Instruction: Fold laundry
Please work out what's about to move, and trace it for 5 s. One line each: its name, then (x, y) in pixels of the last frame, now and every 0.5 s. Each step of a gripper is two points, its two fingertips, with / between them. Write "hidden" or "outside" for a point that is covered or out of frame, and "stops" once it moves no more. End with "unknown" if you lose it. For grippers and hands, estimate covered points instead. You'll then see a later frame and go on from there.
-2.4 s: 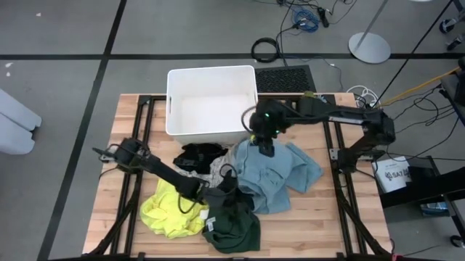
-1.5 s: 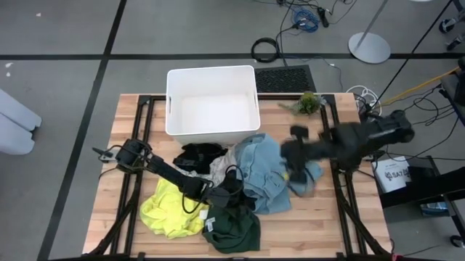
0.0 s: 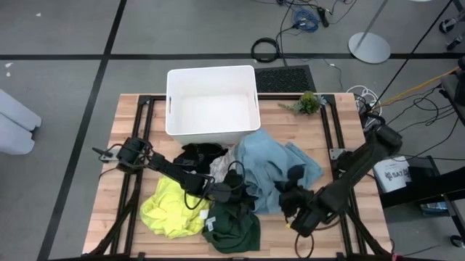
light blue jeans: (273, 171) (273, 170) (275, 171) (275, 170) (275, 170) (272, 171) (277, 167) (291, 159) (305, 150) (320, 141) (324, 110)
robot's left gripper: (257, 197)/(258, 198) (266, 198)/(266, 199) (266, 197)/(266, 197) (267, 194)/(267, 195) (268, 197)/(268, 200) (258, 206)/(253, 213) (237, 177)/(232, 187) (240, 116)/(243, 123) (284, 131)/(286, 137) (315, 165)/(314, 171) (315, 167)/(310, 174)
robot's right gripper: (274, 180)/(274, 179) (271, 189)/(271, 189) (271, 201)/(270, 192) (263, 198)/(264, 185) (264, 190)/(264, 189) (276, 180)/(276, 178) (296, 149)/(296, 147) (332, 147)/(331, 144) (339, 138)/(340, 135) (352, 92)/(353, 89) (419, 12)/(422, 9)

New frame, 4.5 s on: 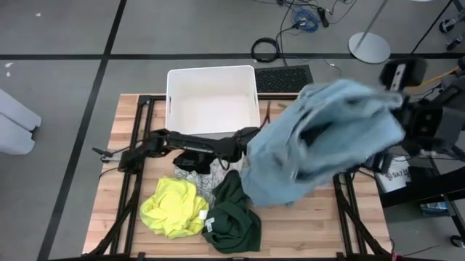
light blue jeans: (320, 141) (324, 110) (318, 93) (329, 98) (338, 101) (337, 96) (334, 80) (325, 91) (317, 102) (316, 86) (312, 129)
robot's left gripper: (315, 165)/(314, 171) (315, 167)/(310, 174) (307, 109)/(303, 115) (307, 147)/(302, 154) (304, 164)/(297, 170) (301, 110)/(296, 116) (293, 136)/(285, 141) (281, 184)/(271, 190) (297, 90)/(293, 95) (302, 105)/(298, 109) (308, 205)/(302, 209)
robot's right gripper: (352, 92)/(353, 89) (419, 12)/(422, 9) outside outside outside outside outside (392, 28)/(393, 26) (404, 4)/(407, 2) (349, 35)/(351, 33) (329, 58)/(330, 56)

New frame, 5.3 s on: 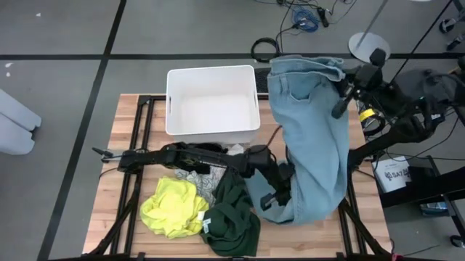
light blue jeans: (308, 141) (307, 141) (308, 126) (302, 116) (314, 111) (319, 116) (323, 124) (322, 150) (326, 171) (325, 175) (327, 164)
robot's left gripper: (309, 215)/(304, 219) (297, 211)/(296, 215) (287, 149)/(288, 155) (308, 192)/(306, 199) (308, 154)/(310, 160) (297, 112)/(299, 116) (287, 74)/(289, 78) (289, 83)/(291, 88) (289, 84)/(291, 89) (283, 72)/(286, 76) (284, 101)/(285, 106)
robot's right gripper: (325, 71)/(326, 70) (327, 66)/(328, 65) (340, 50)/(341, 49) (328, 50)/(329, 49) (349, 52)/(350, 50) (352, 86)/(353, 84) (369, 121)/(370, 119) (372, 188)/(374, 185) (393, 231)/(394, 229) (378, 260)/(379, 258) (392, 171)/(394, 168)

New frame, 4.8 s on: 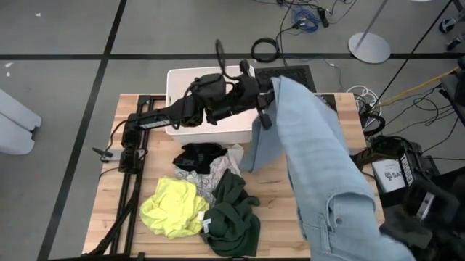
light blue jeans: (323, 173) (333, 151) (344, 130) (345, 145) (335, 179) (337, 173) (346, 152) (348, 154) (331, 160) (315, 161) (299, 161)
robot's left gripper: (286, 81)/(288, 85) (274, 128)/(274, 132) (288, 179)/(287, 184) (308, 178)/(308, 182) (311, 141)/(312, 145) (312, 169)/(312, 173) (294, 178)/(294, 182) (295, 195)/(295, 199) (309, 198)/(308, 202) (315, 165)/(315, 169) (319, 128)/(319, 132)
robot's right gripper: (374, 236)/(375, 233) (392, 96)/(394, 93) (397, 60)/(398, 57) (374, 113)/(376, 110) (358, 165)/(359, 162) (360, 150)/(361, 147) (375, 112)/(376, 110) (372, 119)/(373, 116) (350, 124)/(351, 122) (323, 171)/(323, 168) (295, 199)/(295, 196)

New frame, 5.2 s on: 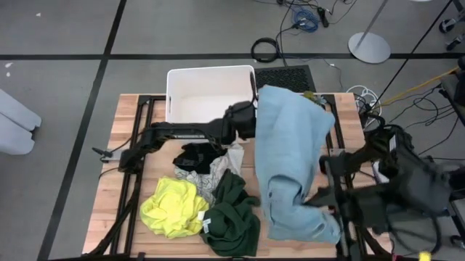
light blue jeans: (293, 161) (281, 159) (279, 139) (276, 140) (263, 138) (244, 136) (246, 153) (250, 169) (263, 176) (266, 179) (266, 181)
robot's left gripper: (314, 116)/(314, 120) (303, 104)/(304, 109) (296, 105)/(297, 110) (292, 102)/(292, 103) (283, 102)/(283, 104) (272, 103)/(273, 106) (274, 132)/(274, 135) (278, 149)/(277, 152) (291, 162)/(290, 164) stops
robot's right gripper: (295, 218)/(294, 215) (287, 247)/(285, 236) (312, 213)/(306, 187) (310, 217)/(303, 193) (302, 194)/(297, 185) (306, 148)/(313, 131) (325, 125)/(328, 111) (315, 153)/(318, 141) (318, 143)/(316, 141) (313, 151)/(319, 136) (298, 156)/(307, 142)

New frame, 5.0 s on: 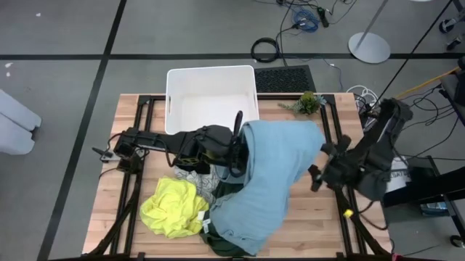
light blue jeans: (266, 181) (269, 186) (270, 188) (267, 190) (265, 192) (267, 192) (272, 173) (272, 165) (266, 174) (263, 178) (266, 173)
robot's left gripper: (293, 162)/(293, 165) (295, 173)/(295, 176) (293, 178)/(292, 180) (288, 181)/(288, 183) (284, 188)/(283, 190) (281, 192)/(280, 194) (278, 171)/(278, 176) (265, 155)/(265, 169) (265, 171)/(262, 184) (268, 174)/(263, 188) (251, 162)/(248, 180)
robot's right gripper: (298, 156)/(307, 142) (293, 151)/(299, 140) (294, 155)/(300, 145) (294, 149)/(300, 139) (293, 150)/(299, 139) (295, 157)/(303, 146) (307, 143)/(315, 133) (309, 139)/(318, 130) (294, 155)/(300, 148) (284, 154)/(288, 147) (293, 140)/(293, 140)

